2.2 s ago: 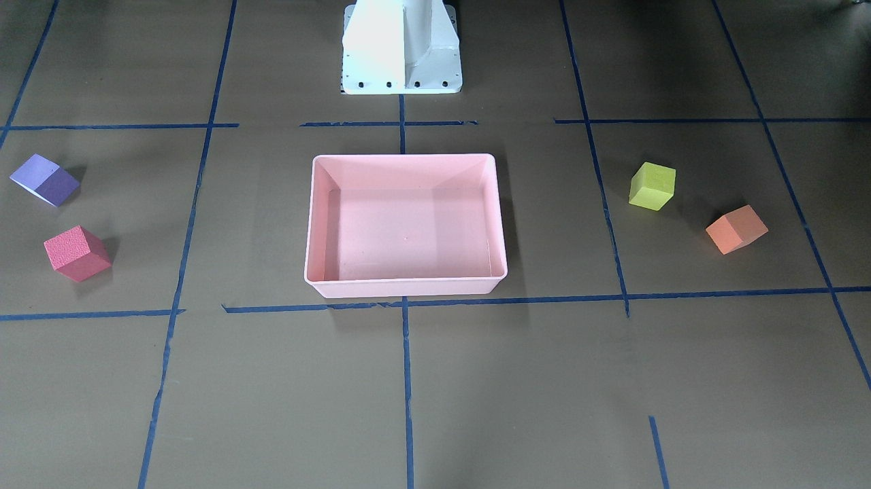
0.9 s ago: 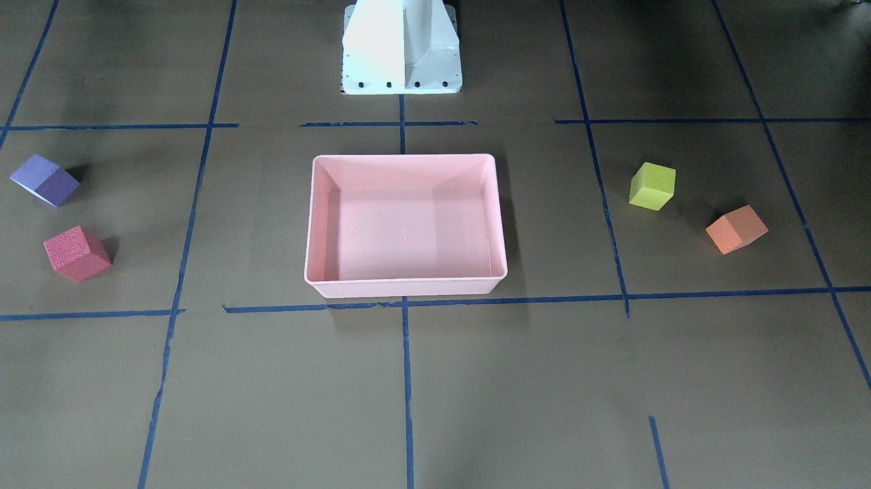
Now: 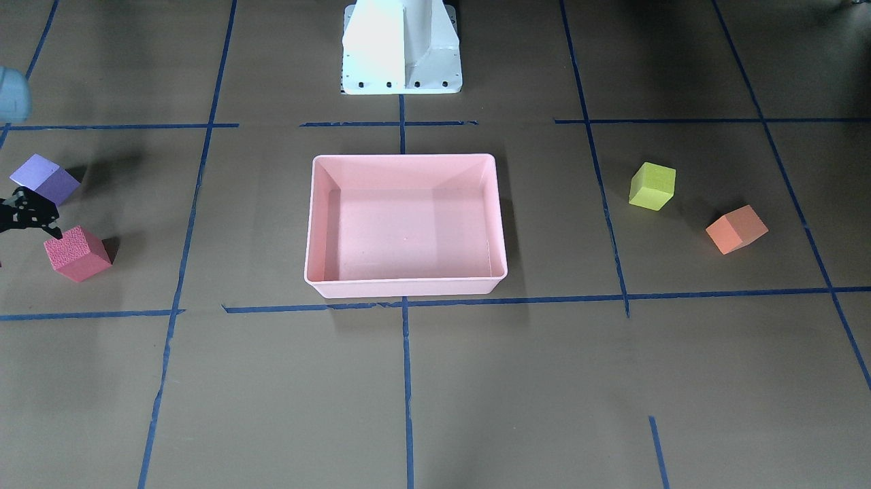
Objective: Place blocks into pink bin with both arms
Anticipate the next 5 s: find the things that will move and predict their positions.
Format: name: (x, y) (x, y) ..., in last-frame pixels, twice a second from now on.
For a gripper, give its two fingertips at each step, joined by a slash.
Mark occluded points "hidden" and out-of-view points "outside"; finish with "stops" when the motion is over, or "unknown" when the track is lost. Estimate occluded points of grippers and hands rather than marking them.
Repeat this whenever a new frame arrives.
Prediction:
pink-red block: (78, 254) (82, 257) (85, 260) (89, 263) (163, 245) (270, 211) (338, 200) (368, 213) (374, 216) stops
robot's left gripper: outside outside outside outside outside outside outside outside (856, 194)/(808, 188) (819, 196)/(780, 205) (786, 212)/(749, 224)
robot's right gripper: (72, 239)/(17, 264) (96, 240)/(44, 263) (102, 248)/(65, 264) (111, 254)/(76, 268) (190, 240)/(152, 247) (321, 201)/(285, 201) (381, 177)/(338, 175) (367, 184)/(313, 184) (283, 214)/(222, 223) (148, 238)/(80, 260) (48, 235)/outside

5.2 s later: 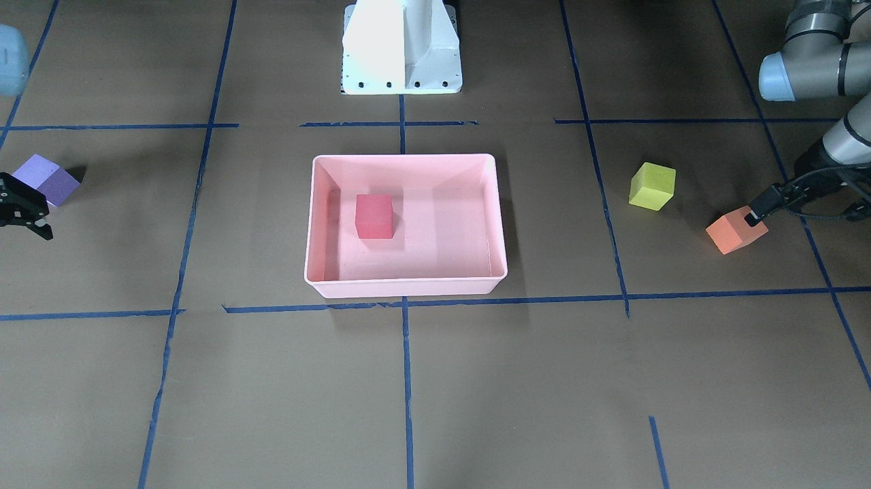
orange block: (736, 230) (735, 230) (735, 230) (734, 230) (660, 226) (578, 222) (504, 220) (466, 229) (429, 238) (407, 243) (407, 243)
robot's left gripper: (779, 218)/(742, 230) (762, 221)/(724, 233) (755, 226)/(718, 237) (739, 231)/(715, 237) (695, 247)/(667, 247) (585, 242)/(555, 240) (474, 206)/(440, 204) (462, 195)/(410, 192) stops
robot's right gripper: (41, 234)/outside (37, 231)/outside (35, 228)/outside (30, 224)/outside outside outside outside (5, 159)/outside (40, 157)/outside (54, 158)/(14, 191) (63, 167)/(32, 194)

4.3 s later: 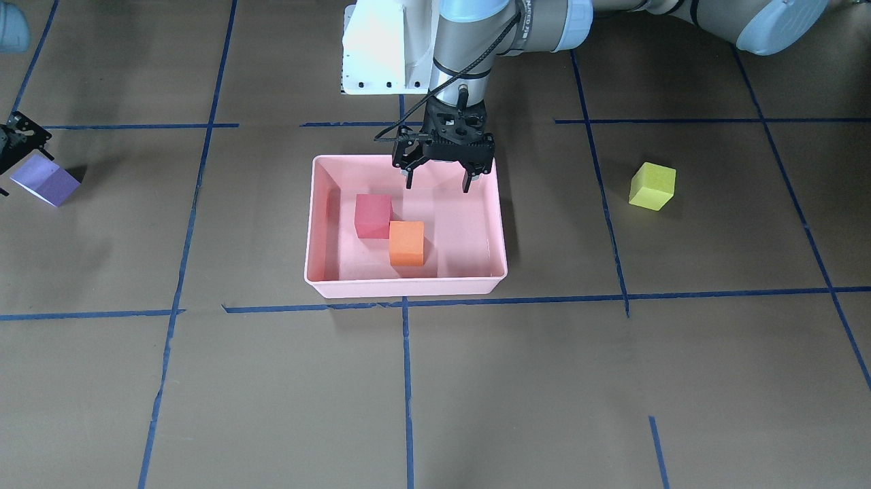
purple block: (45, 179) (52, 182) (59, 184) (77, 186) (131, 186) (186, 186) (280, 193) (372, 201) stops
robot's left gripper: (461, 194)/(409, 190) (461, 194)/(409, 190) (464, 194)/(413, 190) (476, 192)/(425, 188) (534, 204)/(482, 192) (632, 217)/(581, 200) (716, 210)/(667, 189) (744, 196)/(696, 177) (737, 194)/(690, 177) (693, 191)/(649, 176) (671, 190)/(628, 176)
robot's right gripper: (48, 158)/(7, 191) (61, 161)/(25, 192) (66, 175)/(43, 197) (85, 179)/(58, 198) (115, 190)/(83, 204) (201, 181)/(164, 190) (329, 180)/(293, 183) (390, 190)/(346, 190) (382, 196)/(328, 199) (331, 193)/(275, 202) (313, 189)/(257, 200)

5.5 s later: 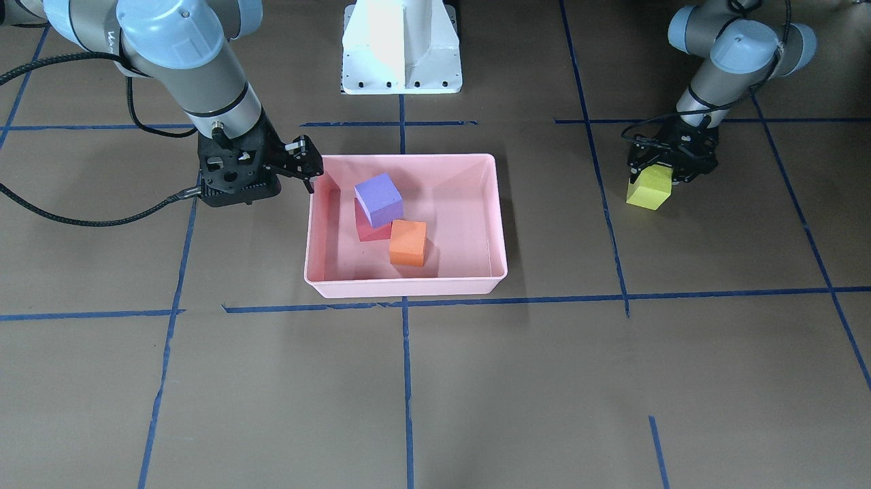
yellow block: (649, 186) (590, 183) (531, 180) (471, 177) (466, 183) (466, 190) (467, 197) stops
robot's left gripper: (660, 191)/(630, 183) (635, 171)/(606, 164) (568, 150)/(537, 145) (484, 170)/(452, 169) (480, 184)/(429, 181) (541, 180)/(487, 171) (722, 204)/(662, 186) outside/(862, 179) outside outside outside
robot's right gripper: (309, 188)/(252, 199) (282, 187)/(224, 201) (202, 191)/(142, 211) (91, 194)/(26, 219) (38, 184)/outside outside outside outside stops

